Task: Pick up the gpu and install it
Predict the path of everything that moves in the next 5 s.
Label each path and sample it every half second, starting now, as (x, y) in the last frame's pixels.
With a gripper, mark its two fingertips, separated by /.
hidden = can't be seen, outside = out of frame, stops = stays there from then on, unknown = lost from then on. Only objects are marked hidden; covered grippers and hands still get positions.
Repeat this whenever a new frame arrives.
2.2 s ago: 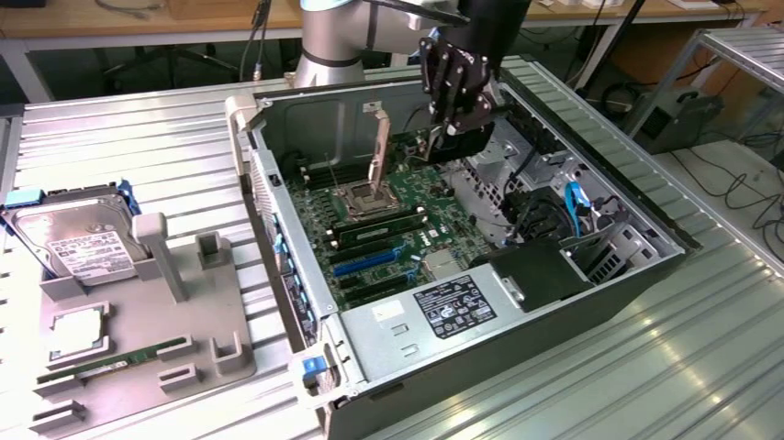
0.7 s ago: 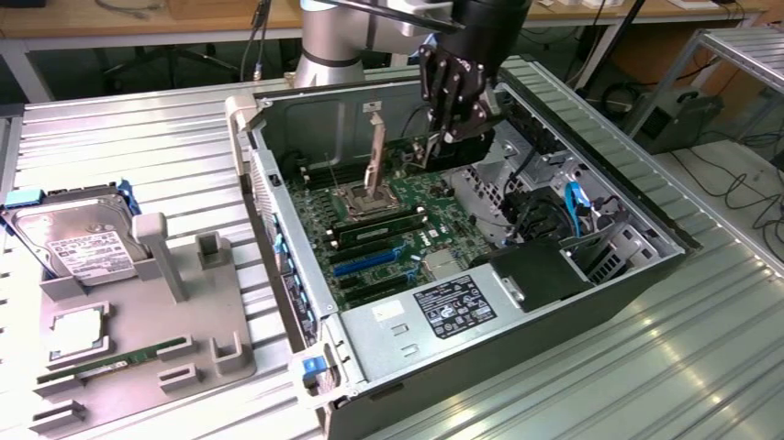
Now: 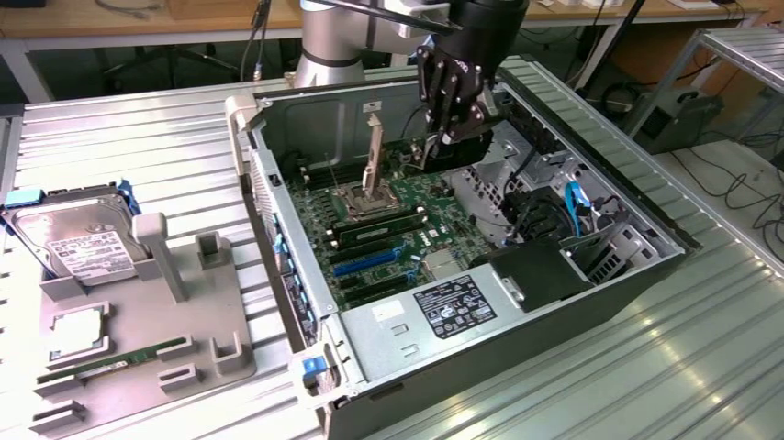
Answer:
graphics card with metal bracket: (425, 158) (424, 159) (422, 161) (421, 163) (419, 164) (418, 166) (416, 167) (414, 168) (413, 170) stops
gripper: (432, 143)/(439, 152) (431, 144)/(438, 153) (429, 145)/(436, 154) (428, 148)/(434, 157) (426, 150)/(433, 159) (425, 151)/(431, 161) (423, 153)/(430, 162) (421, 154)/(428, 163) (420, 155)/(426, 164) stops

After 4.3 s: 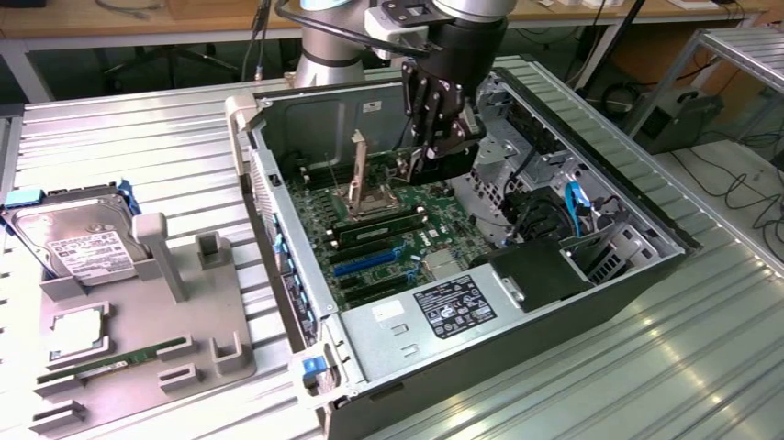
graphics card with metal bracket: (412, 171) (410, 173) (409, 174) (407, 175) (405, 177) (403, 178) (401, 179) (401, 181) (399, 182) stops
gripper: (419, 156)/(425, 165) (417, 157)/(423, 167) (415, 159)/(422, 168) (414, 160)/(420, 169) (412, 162)/(418, 171) (410, 162)/(417, 172) (409, 163)/(416, 173) (408, 165)/(414, 174) (406, 166)/(412, 175) stops

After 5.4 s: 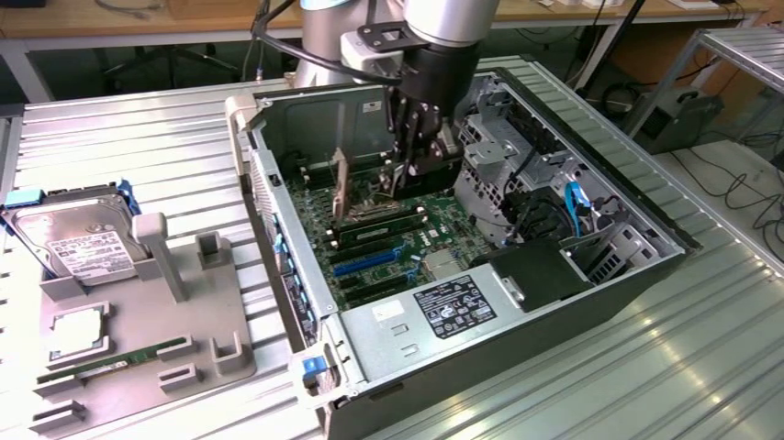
graphics card with metal bracket: (394, 188) (394, 191) (393, 192) (393, 194) (393, 196) (393, 199) (393, 202) (392, 205) (390, 207) (389, 210) (387, 213)
gripper: (402, 172)/(408, 181) (401, 173)/(407, 183) (400, 175)/(406, 185) (400, 178)/(406, 187) (400, 181)/(407, 190) (400, 184)/(406, 194) (400, 187)/(406, 197) (400, 190)/(406, 200) (397, 192)/(403, 202) (395, 195)/(401, 205) (393, 197)/(399, 207)

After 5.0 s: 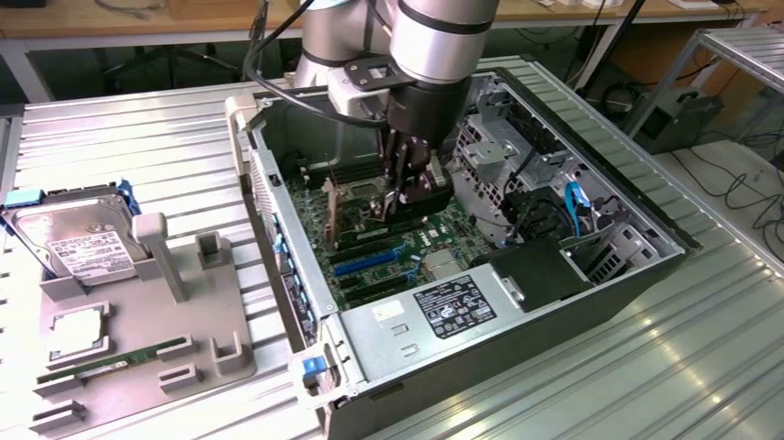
graphics card with metal bracket: (387, 213) (385, 215) (382, 217) (380, 220) (378, 223) (375, 226) (373, 228) (371, 230) (369, 232) stops
gripper: (393, 197)/(399, 207) (391, 199)/(397, 209) (390, 202)/(395, 212) (386, 205)/(392, 215) (384, 207)/(390, 217) (381, 210)/(386, 220) (378, 213)/(383, 223) (375, 215)/(380, 225) (372, 218)/(378, 228) stops

